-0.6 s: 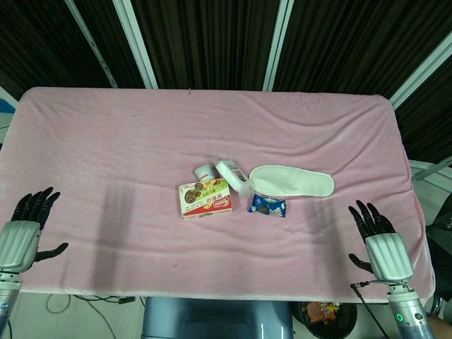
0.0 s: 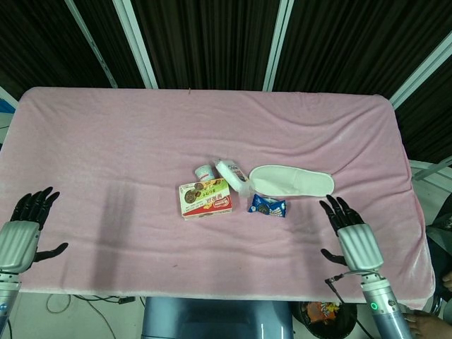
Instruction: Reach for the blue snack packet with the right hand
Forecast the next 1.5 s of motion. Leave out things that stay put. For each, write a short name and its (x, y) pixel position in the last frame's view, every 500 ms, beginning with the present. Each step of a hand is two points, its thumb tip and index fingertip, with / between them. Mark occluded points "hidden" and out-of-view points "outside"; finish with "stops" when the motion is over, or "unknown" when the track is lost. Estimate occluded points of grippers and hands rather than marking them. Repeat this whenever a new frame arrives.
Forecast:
right robot hand: (321, 250)/(320, 201) (279, 235)/(274, 194) (265, 221)/(261, 193) (264, 214)/(265, 198)

